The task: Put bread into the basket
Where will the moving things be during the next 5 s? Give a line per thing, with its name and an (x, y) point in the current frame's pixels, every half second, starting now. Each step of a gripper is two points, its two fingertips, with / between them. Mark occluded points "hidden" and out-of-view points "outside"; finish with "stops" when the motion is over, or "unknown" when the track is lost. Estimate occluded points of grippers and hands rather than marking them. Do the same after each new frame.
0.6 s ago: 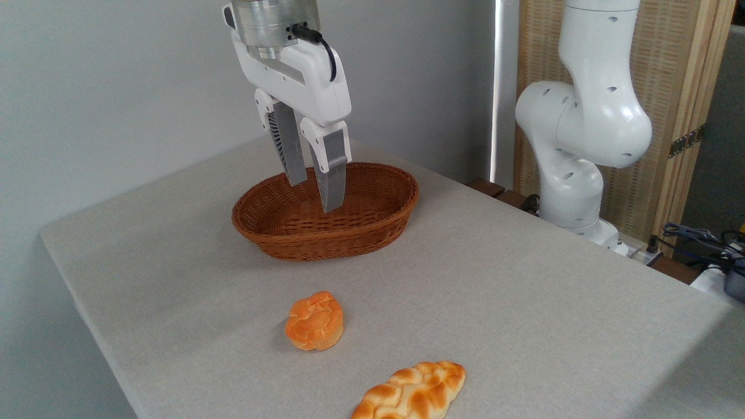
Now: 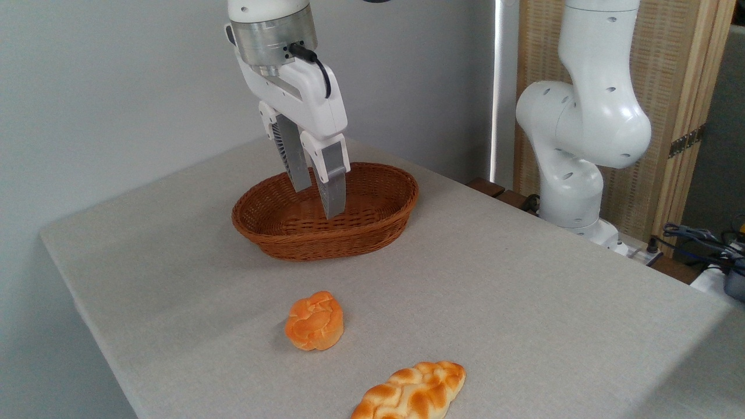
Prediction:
round orange bread roll: (314, 321) (314, 321) (314, 321) (314, 321) (314, 319) (313, 317) (308, 292) (298, 232) (314, 207) (328, 213) (332, 215)
robot gripper: (303, 189)/(335, 215) (303, 225)/(336, 253) (304, 261)/(337, 290) (305, 298)/(338, 327) (305, 304)/(333, 331) (305, 311)/(329, 334) (306, 291)/(321, 305) (298, 232)/(311, 244) (313, 209)/(321, 220) (322, 211)/(327, 221) (302, 197)/(315, 222)

